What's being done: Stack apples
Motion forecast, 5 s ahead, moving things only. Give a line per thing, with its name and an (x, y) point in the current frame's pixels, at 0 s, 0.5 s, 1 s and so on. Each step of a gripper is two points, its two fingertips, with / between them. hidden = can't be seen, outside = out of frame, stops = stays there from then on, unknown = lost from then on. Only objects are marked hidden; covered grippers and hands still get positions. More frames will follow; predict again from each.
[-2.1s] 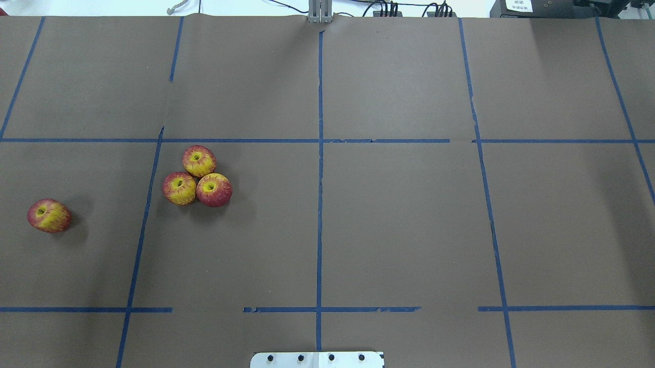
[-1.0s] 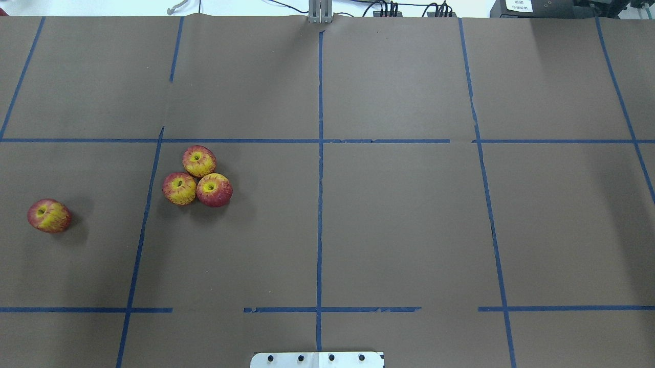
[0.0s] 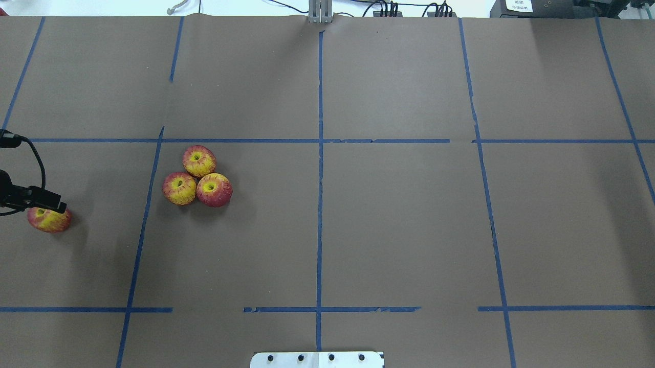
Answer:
red-yellow apple: (49, 216) (49, 216) (50, 216) (51, 216) (57, 214) (90, 198) (122, 186) (152, 178) (183, 171) stops
robot's left gripper: (26, 206)/(63, 208) (26, 207)/(64, 210) (23, 208)/(61, 210) (28, 213)/(66, 216) (42, 218)/(74, 221) (66, 209)/(95, 212) (131, 176)/(162, 175) (164, 173)/(194, 172) (173, 176)/(203, 175) stops

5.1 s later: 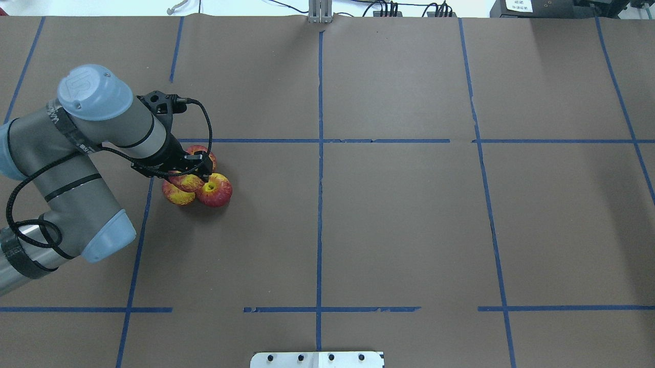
robot's left gripper: (176, 180)/(206, 180) (176, 180)/(206, 180) (169, 179)/(208, 179) (162, 171)/(202, 170) (121, 142)/(164, 138) (21, 139)/(67, 144) outside outside outside outside outside

